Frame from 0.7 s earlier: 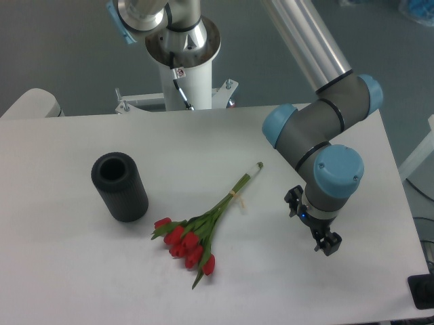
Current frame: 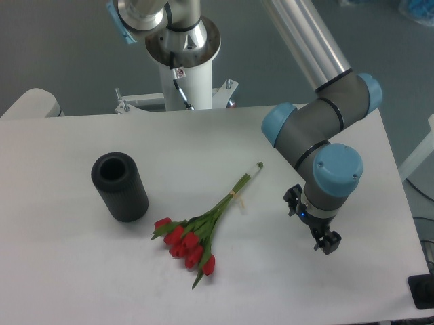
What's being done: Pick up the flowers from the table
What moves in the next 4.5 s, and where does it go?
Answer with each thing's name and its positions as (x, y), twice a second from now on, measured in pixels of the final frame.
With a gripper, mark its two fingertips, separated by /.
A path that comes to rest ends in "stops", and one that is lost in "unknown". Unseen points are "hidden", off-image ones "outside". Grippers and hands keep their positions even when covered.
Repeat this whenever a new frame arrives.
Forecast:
bouquet of red tulips: (205, 223) (205, 223) (205, 223) (205, 223) (205, 223) (204, 222) (216, 225) (236, 230) (260, 235) (278, 238)
gripper: (319, 246)/(295, 215) (300, 231)/(277, 200) (260, 220)/(238, 191) (242, 216)/(219, 189) (228, 222)/(204, 197) (220, 216)/(212, 208) (227, 215)/(226, 214) (249, 220)/(247, 219) (269, 228)/(268, 227) (293, 230)/(291, 229)

